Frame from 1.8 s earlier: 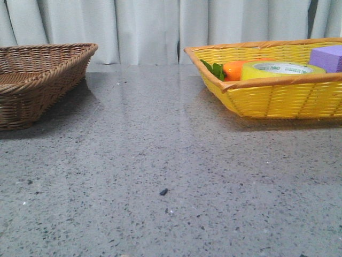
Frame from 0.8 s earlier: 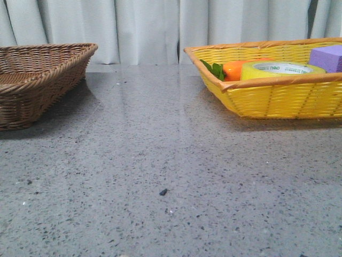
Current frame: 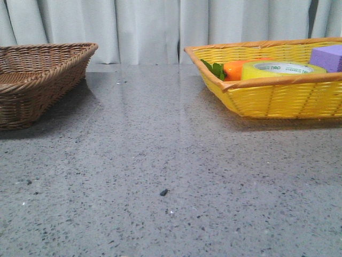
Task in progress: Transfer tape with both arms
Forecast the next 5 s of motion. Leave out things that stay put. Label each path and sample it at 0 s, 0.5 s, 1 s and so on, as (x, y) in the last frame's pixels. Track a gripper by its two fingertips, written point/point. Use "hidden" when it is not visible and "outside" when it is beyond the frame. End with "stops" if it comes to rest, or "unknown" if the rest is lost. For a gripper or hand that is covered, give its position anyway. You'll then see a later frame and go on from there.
yellow tape roll: (283, 83) (283, 83) (283, 83) (283, 83) (283, 83) (284, 83) (285, 83) (287, 79) (244, 84) (189, 90) (134, 97)
right gripper: outside outside outside outside (255, 45)/(292, 40) (250, 61)/(282, 57) (240, 88)/(264, 84) (244, 89)/(259, 85) (201, 95)/(215, 90) (146, 104)/(162, 98) (91, 112)/(108, 105)

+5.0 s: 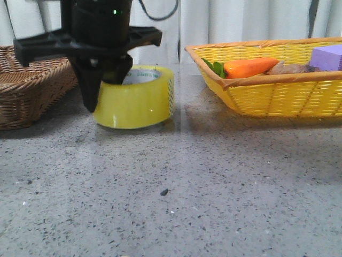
yellow tape roll: (134, 97) (130, 105) (130, 105) (130, 105) (130, 105) (129, 105) (124, 103) (93, 31) (47, 40) (1, 80) (2, 82)
left gripper: outside outside outside outside outside (171, 119)/(145, 111) (167, 119)/(152, 111) (139, 43)/(125, 35) (88, 47)/(74, 41) (36, 84)/(22, 79) (42, 80)/(16, 73)
right gripper: (91, 112)/(108, 105) (85, 100)/(107, 94) outside outside outside outside outside outside outside outside outside

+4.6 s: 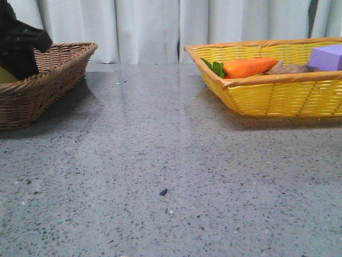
left gripper: (35, 88)/(21, 83) (44, 78)/(15, 71) outside outside outside outside outside outside outside outside outside

